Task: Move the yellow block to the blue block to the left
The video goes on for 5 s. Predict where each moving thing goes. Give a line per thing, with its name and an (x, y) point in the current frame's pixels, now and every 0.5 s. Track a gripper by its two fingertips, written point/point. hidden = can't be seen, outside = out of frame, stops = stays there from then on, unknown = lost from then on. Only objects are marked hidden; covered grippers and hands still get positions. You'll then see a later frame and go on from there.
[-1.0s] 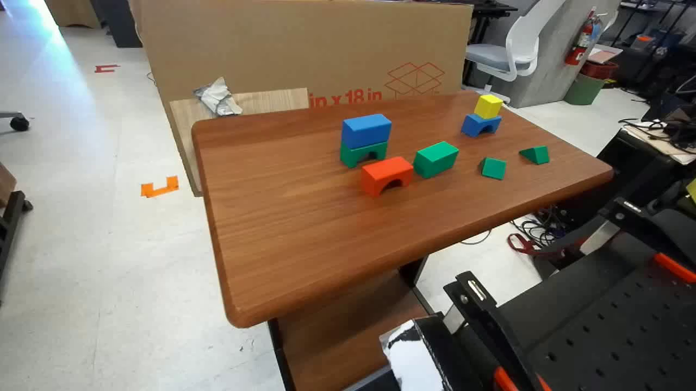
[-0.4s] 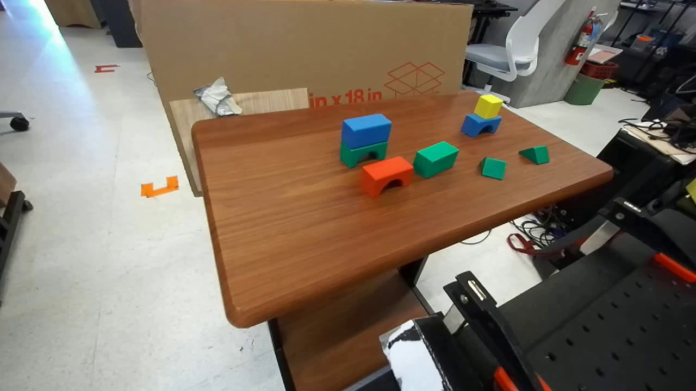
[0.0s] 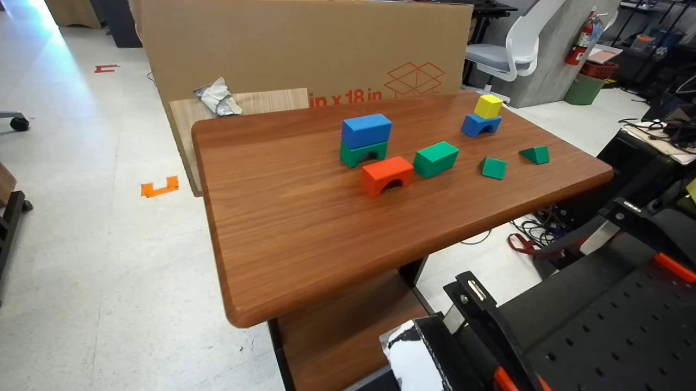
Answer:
black robot gripper: outside outside outside outside (549, 39)/(597, 38) (519, 62)/(564, 58) (500, 79)/(543, 74) (487, 96)/(528, 88) (477, 103)/(514, 96) (474, 102)/(504, 95) (477, 97)/(497, 92)

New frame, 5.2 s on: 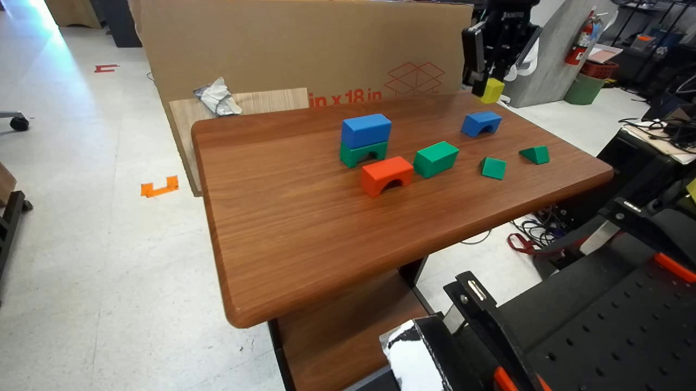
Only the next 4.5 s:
yellow cube block: (489, 90) (468, 58) (424, 63) (402, 81) (391, 91) (378, 100) (375, 104) (372, 107) stops
black robot gripper: (477, 95)/(495, 90) (453, 62)/(472, 56) (408, 69)/(432, 60) (384, 86)/(409, 77) (375, 97)/(400, 87) (363, 105)/(387, 97) (357, 108)/(386, 101) (351, 110)/(386, 105) (346, 91)/(392, 90) (343, 18)/(415, 30)

